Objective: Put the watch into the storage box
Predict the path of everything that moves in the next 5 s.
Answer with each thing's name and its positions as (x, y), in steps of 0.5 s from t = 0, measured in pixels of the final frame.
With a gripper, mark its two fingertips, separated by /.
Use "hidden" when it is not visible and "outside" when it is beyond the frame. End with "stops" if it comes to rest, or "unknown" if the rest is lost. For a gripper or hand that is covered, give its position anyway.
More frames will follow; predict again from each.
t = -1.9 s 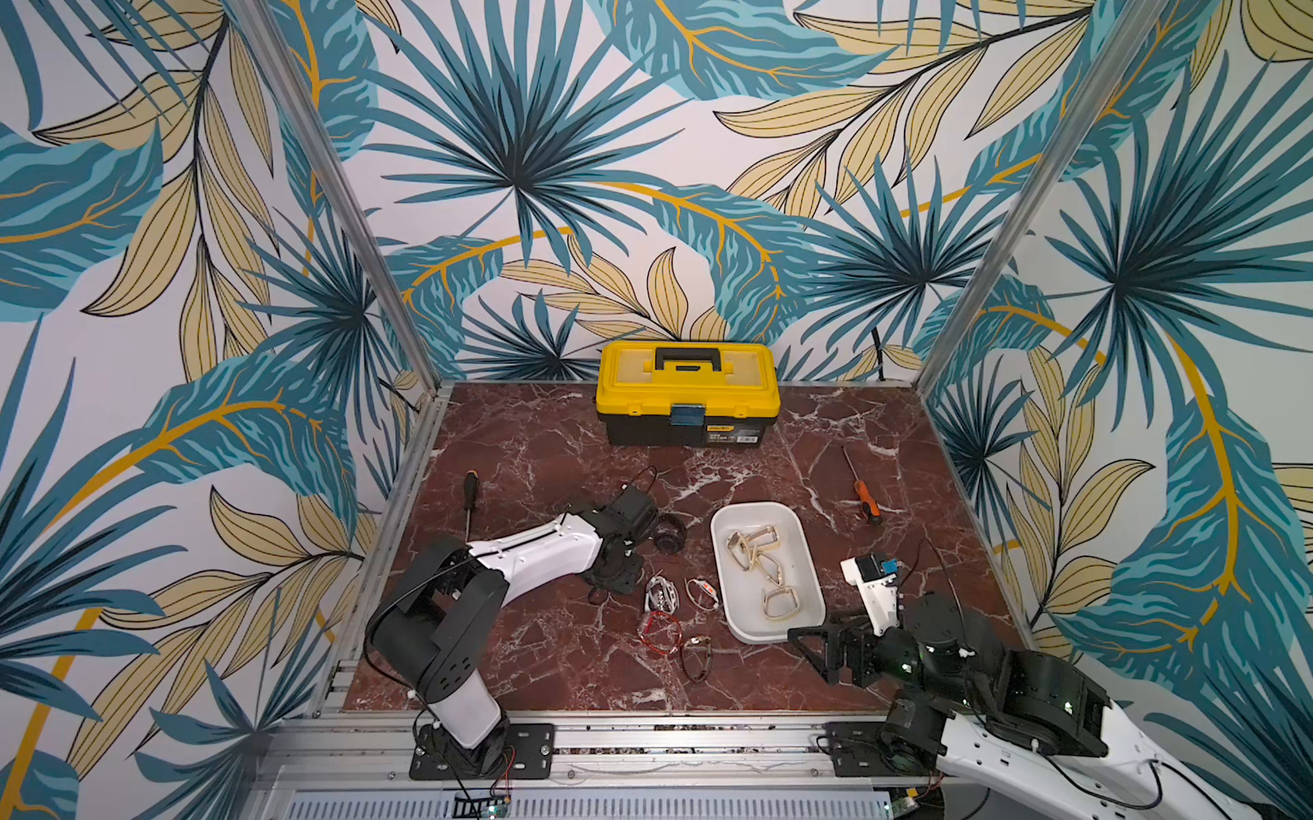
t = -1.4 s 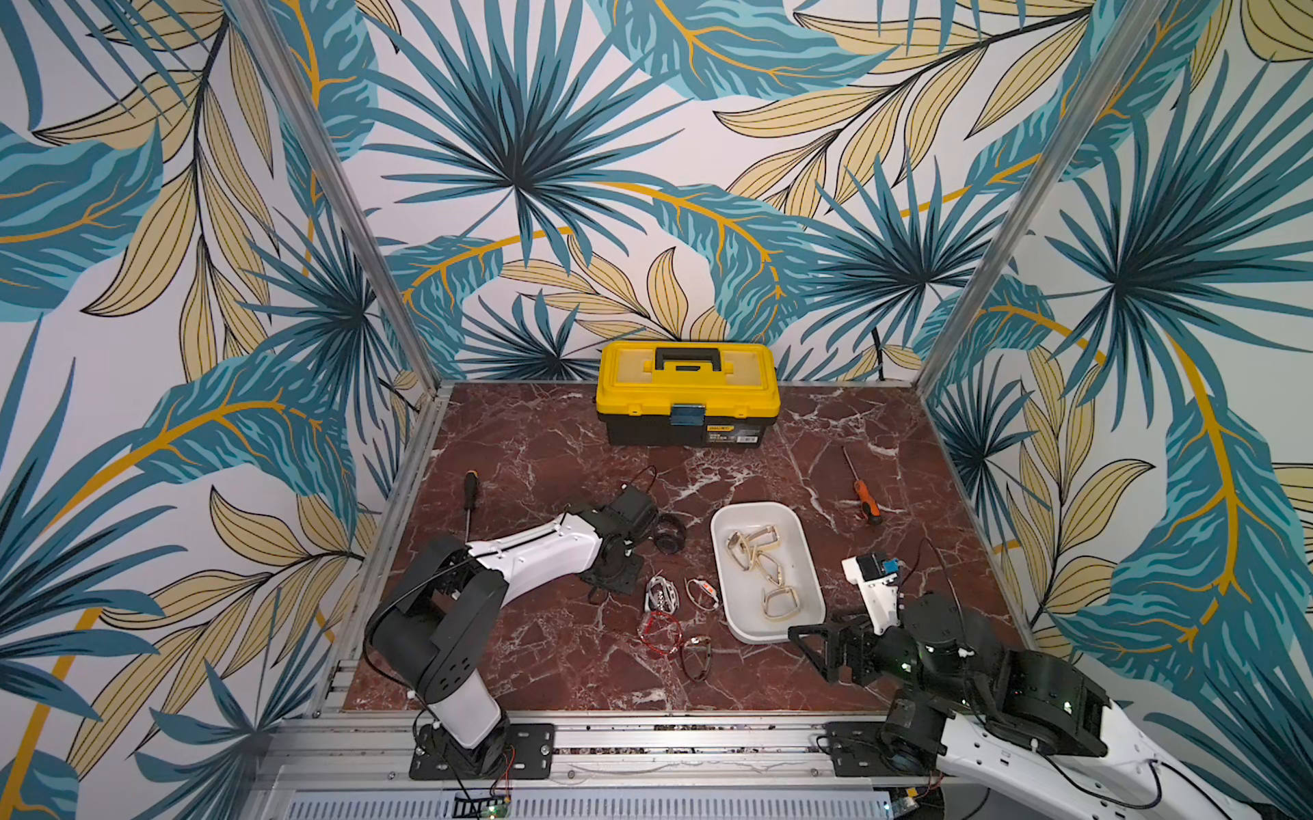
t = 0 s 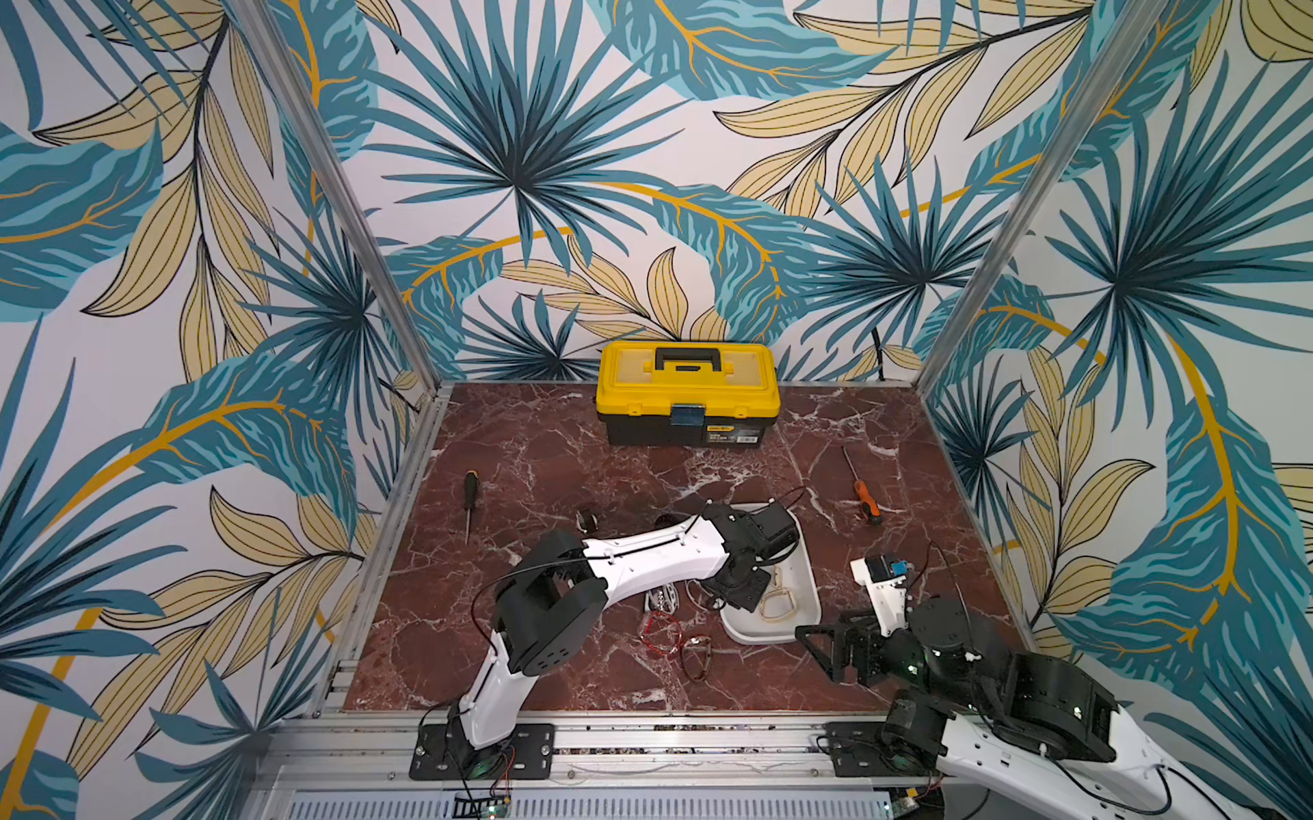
left gripper: (724, 599)/(734, 601) (724, 601)/(734, 603) (722, 582)/(749, 592) (697, 570)/(683, 592) (653, 587)/(637, 612) (626, 599)/(611, 625) (626, 599)/(611, 624) (626, 599)/(611, 623) (624, 599)/(611, 623) (625, 597)/(611, 623) (637, 599)/(621, 623)
right gripper: (794, 631)/(812, 627) (796, 629)/(814, 627) (790, 627)/(808, 625) (739, 603)/(757, 597) (687, 594)/(707, 588) (655, 592)/(677, 585) (654, 596)/(676, 587) (657, 595)/(671, 591) (659, 591)/(669, 589) (678, 574)/(688, 571) (730, 569)/(741, 565)

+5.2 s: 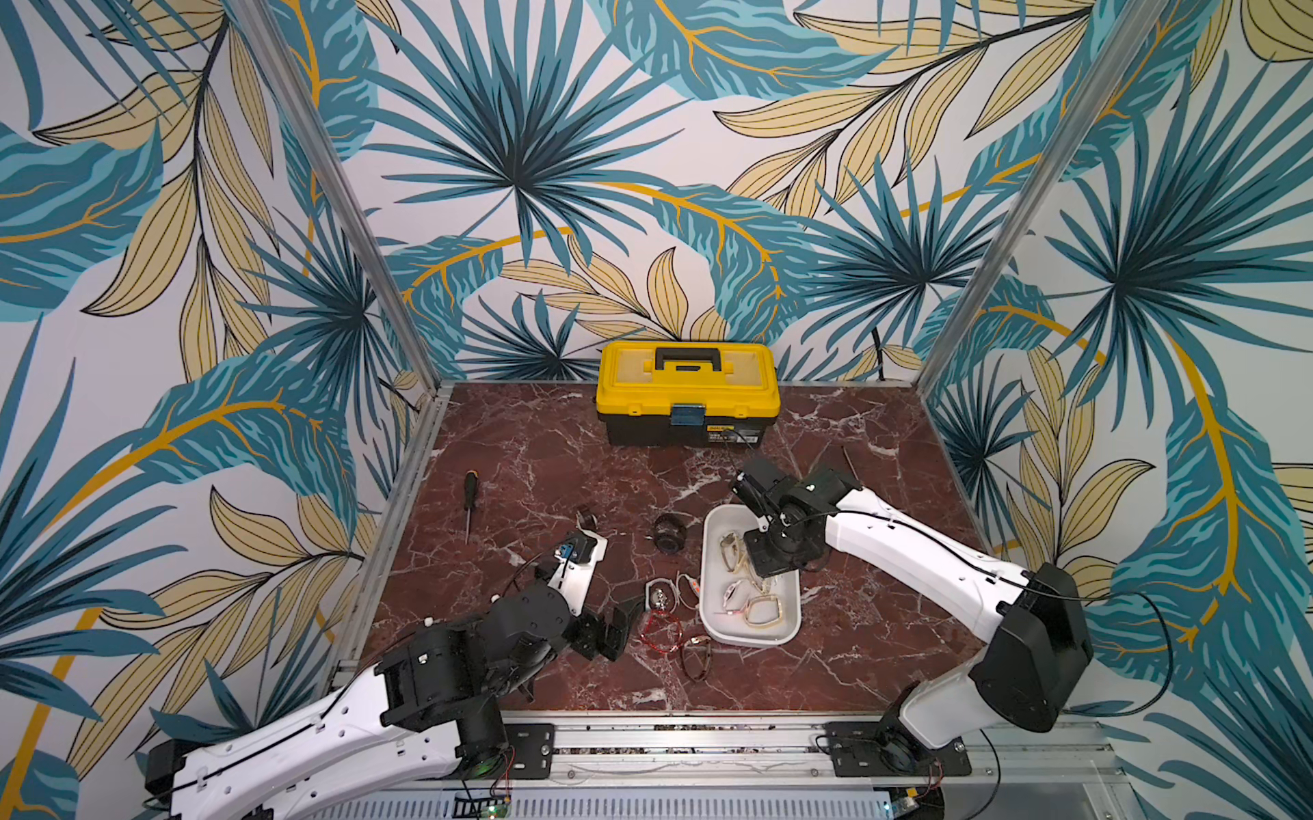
left gripper: (644, 601)/(628, 623) (648, 599)/(632, 621) (648, 599)/(632, 621) (657, 601)/(642, 626) (667, 607)/(656, 640) (656, 580)/(648, 607) (638, 597)/(661, 601) (638, 595)/(660, 598) stops
right gripper: (759, 572)/(769, 568) (761, 572)/(771, 570) (761, 572)/(773, 570) (767, 575)/(787, 571) (782, 607)/(802, 601) (792, 619)/(810, 611) stops

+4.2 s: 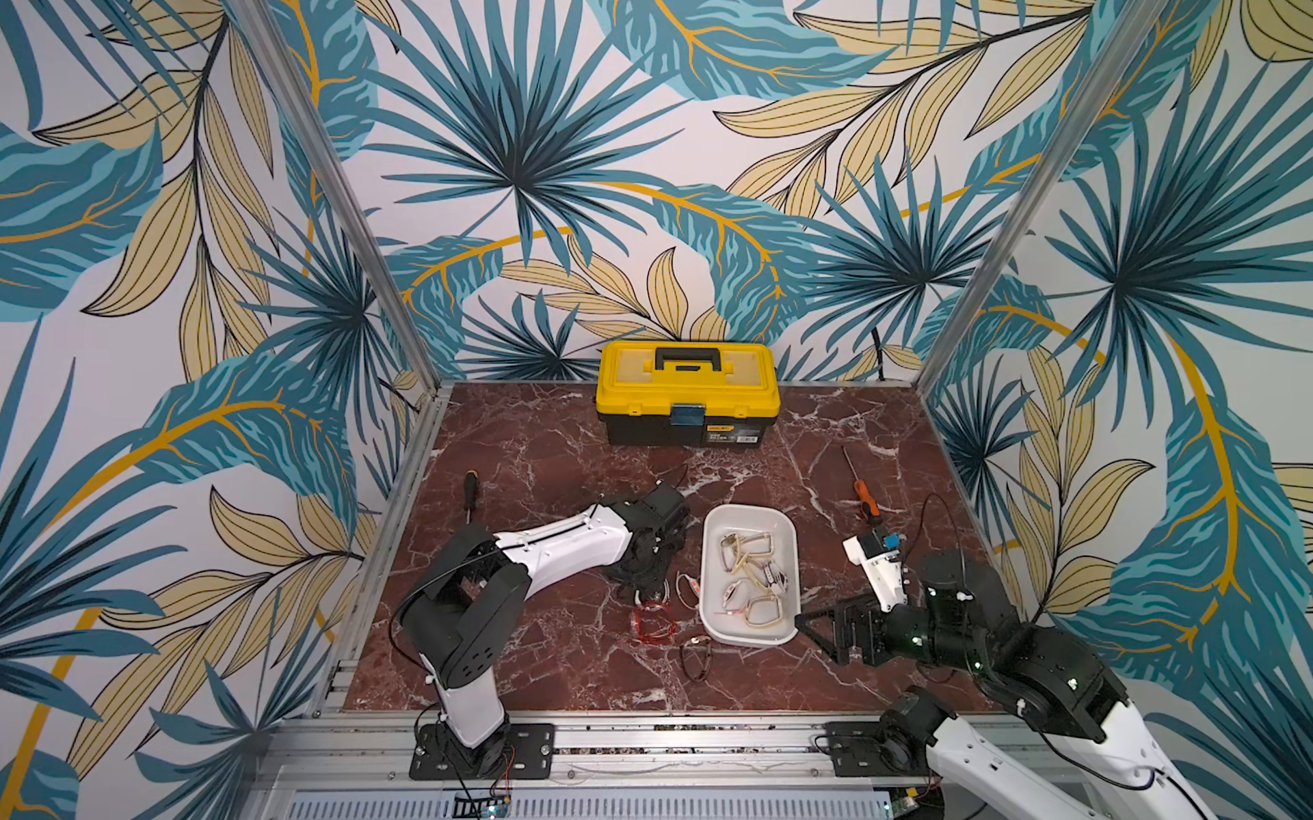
black and white watch: (652, 594) hidden hidden hidden hidden hidden hidden hidden hidden hidden (712, 553)
red watch: (654, 627) hidden hidden hidden hidden hidden hidden (648, 594) stops
small silver watch: (650, 613) hidden hidden hidden hidden hidden hidden hidden (652, 574) stops
left gripper: (638, 592)/(659, 594) (645, 591)/(662, 592) (651, 590)/(664, 589) (657, 590)/(668, 587) (665, 593)/(675, 588) (685, 588)/(695, 585) (706, 582)/(716, 582) (721, 576)/(733, 579) (713, 566)/(734, 572) (683, 557)/(696, 572) (639, 549)/(632, 575)
right gripper: (794, 619)/(812, 613) (795, 619)/(813, 613) (795, 619)/(814, 613) (796, 620)/(815, 613) (798, 621)/(817, 615) (799, 621)/(817, 615) (800, 621)/(818, 615) (800, 621)/(819, 615) (800, 621)/(819, 615) (769, 617)/(788, 607) (716, 610)/(736, 595)

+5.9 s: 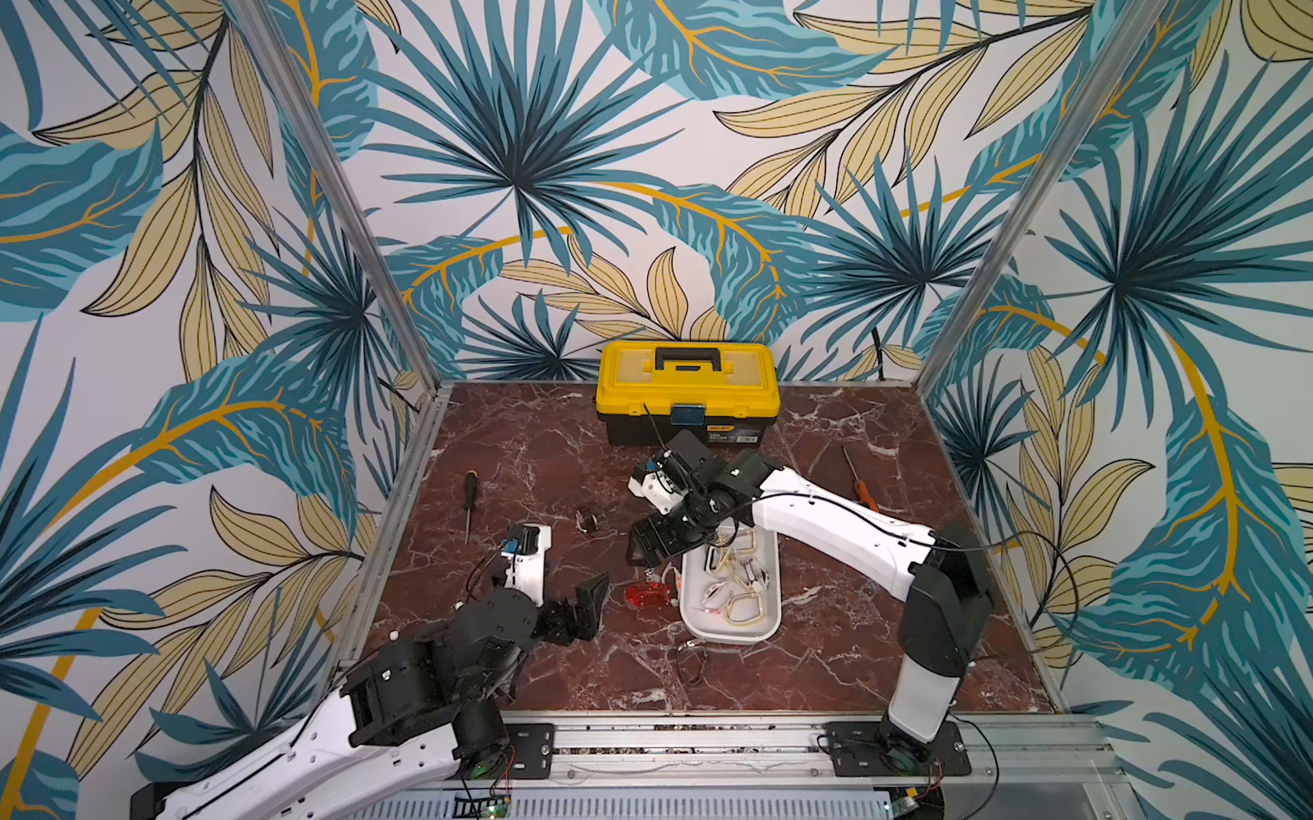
right gripper: (628, 560)/(644, 547) (636, 580)/(659, 572) (636, 586)/(661, 578) (636, 590)/(661, 582) (639, 592)/(656, 586) (639, 591)/(649, 587) (655, 580)/(666, 575) (705, 565)/(715, 561) (728, 553)/(738, 550) stops

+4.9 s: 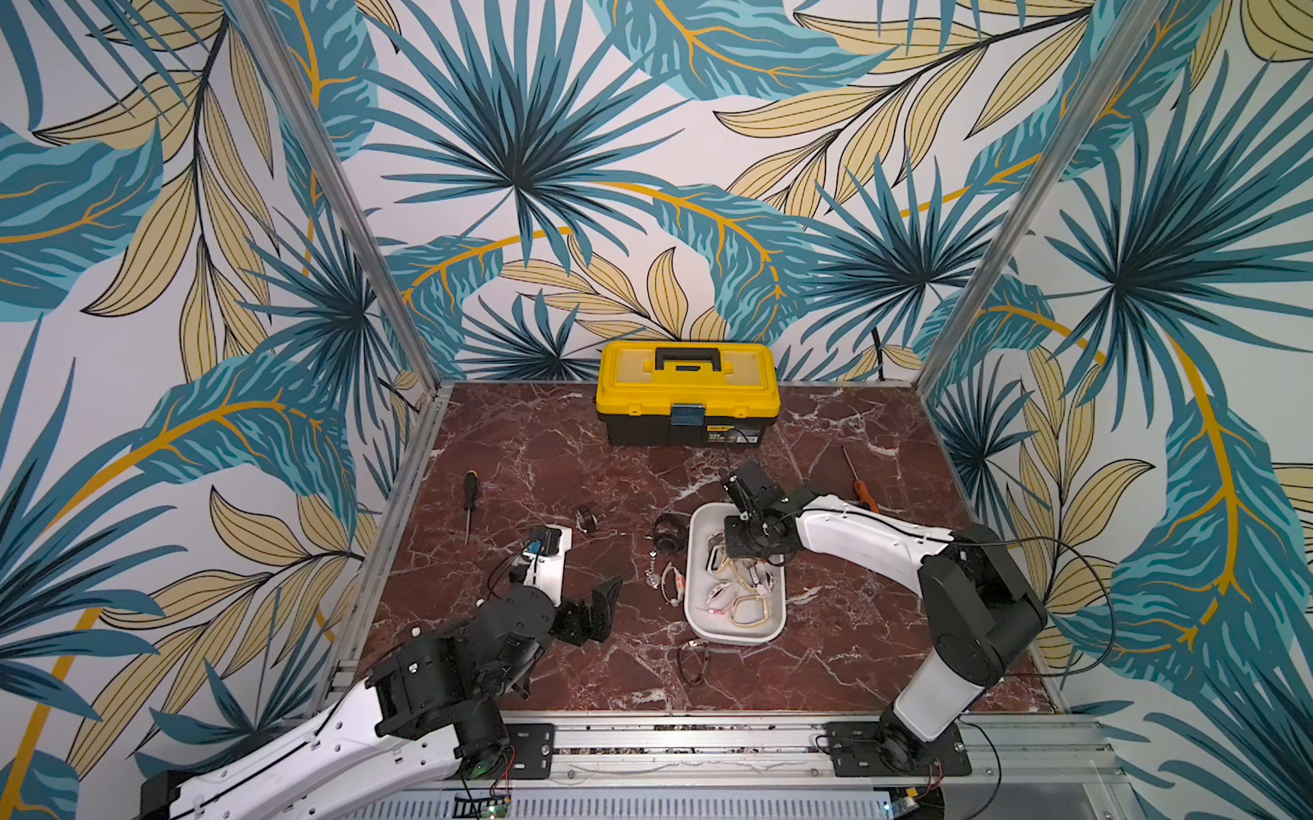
small silver watch: (652, 574) (652, 574) (652, 574) (652, 574) hidden (652, 574) (652, 574) (658, 572) (658, 571) (657, 559) (712, 570)
left gripper: (622, 576)/(611, 603) (628, 574)/(618, 601) (646, 582)/(638, 609) (651, 571)/(644, 603) (644, 573)/(662, 584) (638, 572)/(665, 574) (643, 567)/(670, 569) (653, 564)/(665, 564) (652, 561)/(662, 561) (649, 545)/(659, 545) (708, 554)/(718, 554)
right gripper: (734, 553)/(745, 551) (734, 545)/(755, 543) (734, 533)/(753, 525) (758, 574)/(776, 568) (764, 590)/(782, 584) (763, 594)/(782, 588) (761, 596)/(780, 590) (752, 604)/(772, 596) (738, 610)/(758, 599) (729, 622)/(750, 611) (739, 619)/(760, 611)

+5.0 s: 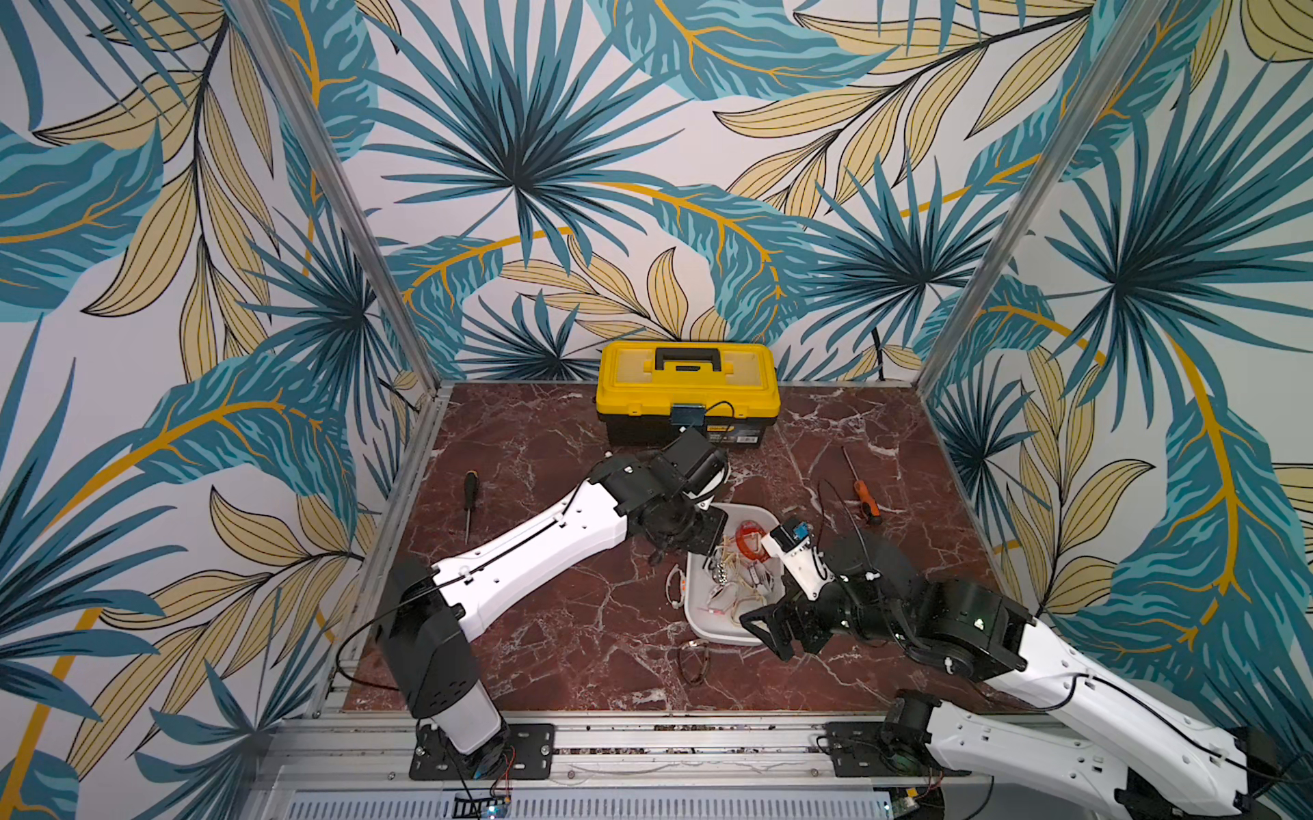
small silver watch: (710, 568) (739, 601) (741, 603) hidden hidden hidden hidden hidden hidden hidden hidden
left gripper: (706, 551)/(716, 551) (734, 586)/(745, 588) (728, 582)/(753, 588) (677, 567)/(682, 586) (626, 551)/(611, 584) (625, 570)/(608, 601) (624, 588)/(605, 617) (626, 601)/(605, 627) stops
right gripper: (739, 619)/(759, 611) (751, 623)/(771, 615) (751, 625)/(771, 617) (719, 642)/(740, 631) (687, 658)/(708, 646) (680, 667)/(699, 653) (673, 675)/(690, 660) (669, 683)/(687, 666) stops

